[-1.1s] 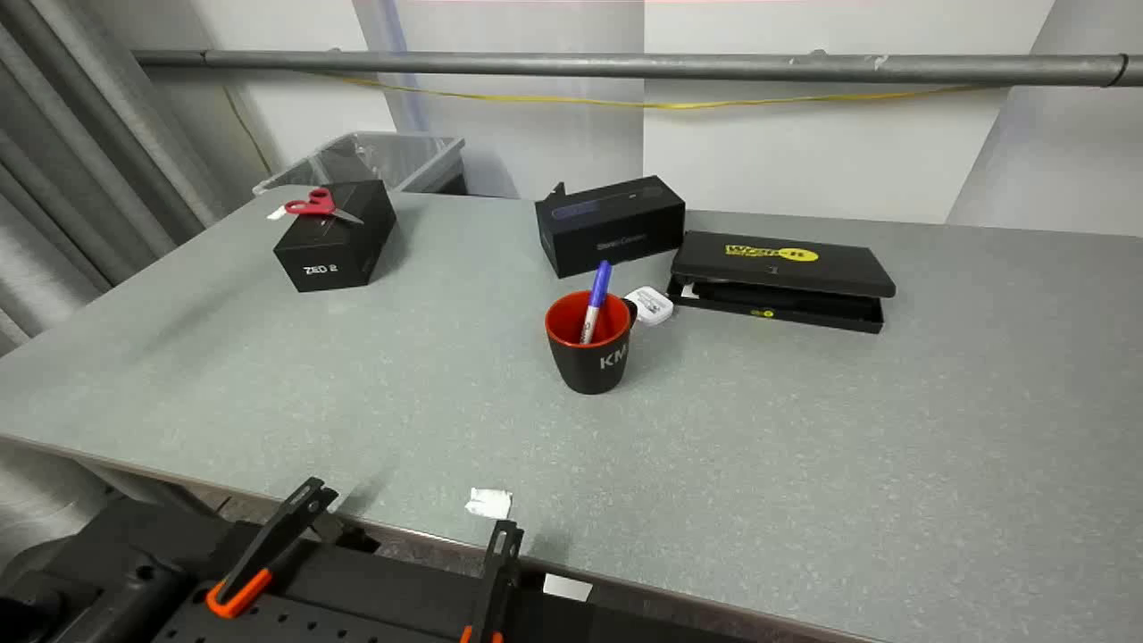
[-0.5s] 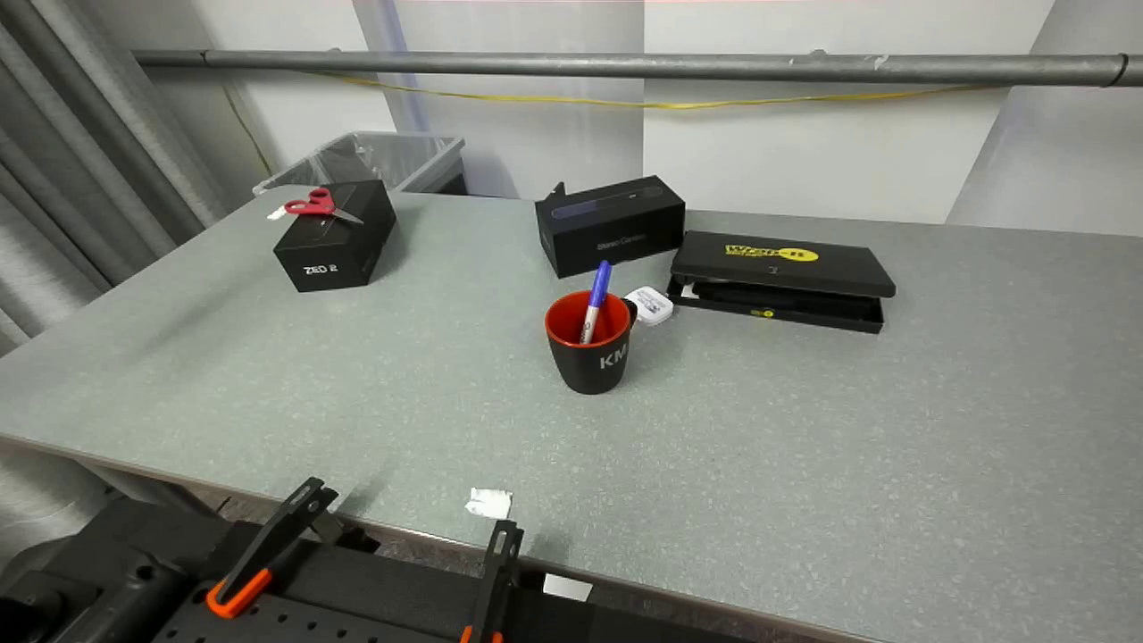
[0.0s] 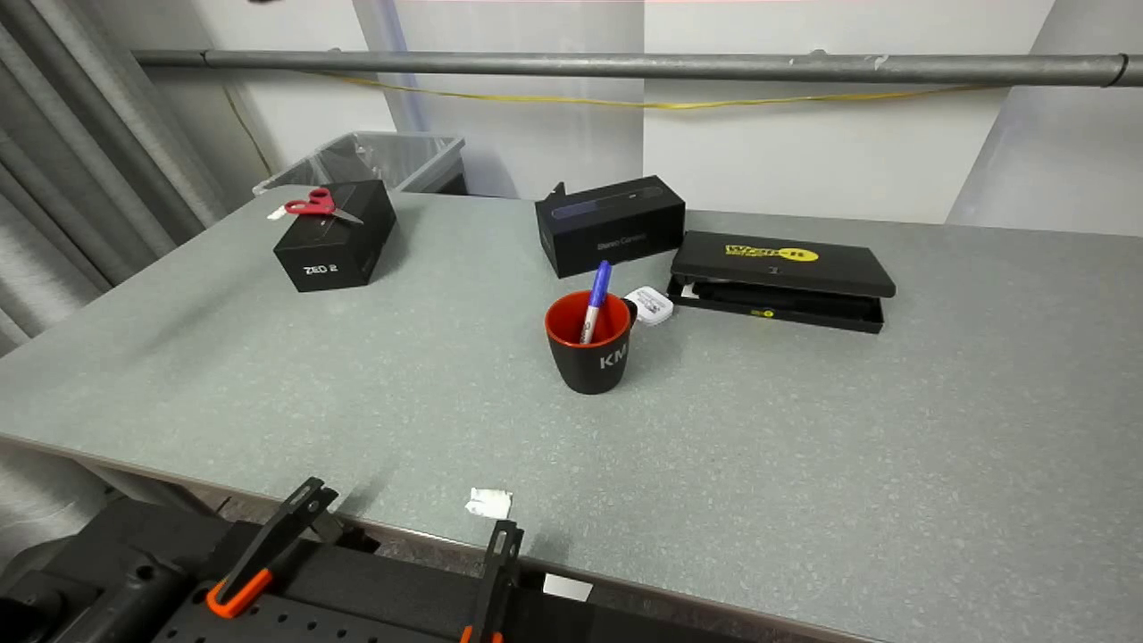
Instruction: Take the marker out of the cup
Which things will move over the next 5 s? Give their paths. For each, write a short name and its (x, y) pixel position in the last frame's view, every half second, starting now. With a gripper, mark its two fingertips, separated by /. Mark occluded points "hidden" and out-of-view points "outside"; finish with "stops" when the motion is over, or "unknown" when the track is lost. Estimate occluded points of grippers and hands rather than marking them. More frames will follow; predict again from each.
blue-capped marker: (593, 314) (593, 314) (593, 314) (593, 314) (593, 314) (593, 314) (593, 314) (593, 314) (593, 314) (594, 316) (593, 291)
gripper: outside (440, 81)/(329, 61) (435, 82)/(324, 64) (533, 185)/(435, 175) (612, 247)/(528, 232) (617, 256)/(535, 240) (634, 289)/(562, 272) (652, 277)/(584, 261) (642, 284)/(586, 271) (622, 288)/(605, 283) (618, 266)/(608, 262)

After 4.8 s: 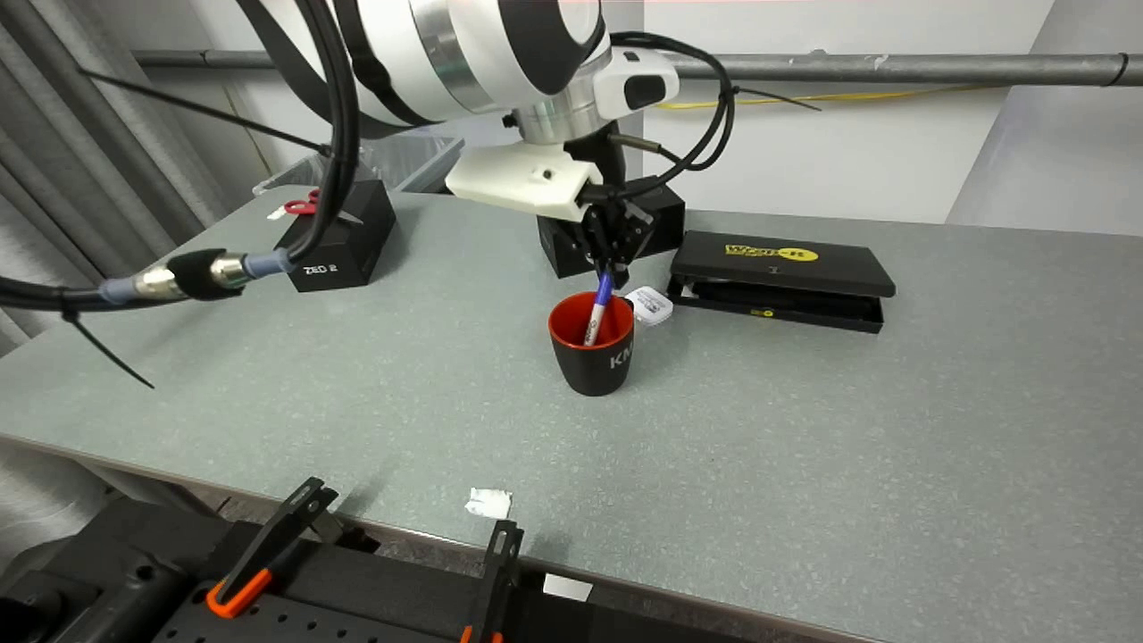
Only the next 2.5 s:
blue-capped marker: (597, 318) (586, 251) (447, 264) (397, 305) (433, 329) (427, 341)
gripper: (619, 283)/(609, 280) (613, 207)/(603, 204) (473, 203)/(461, 200) (409, 268)/(397, 266) (459, 296)/(449, 294) (482, 298)/(457, 296)

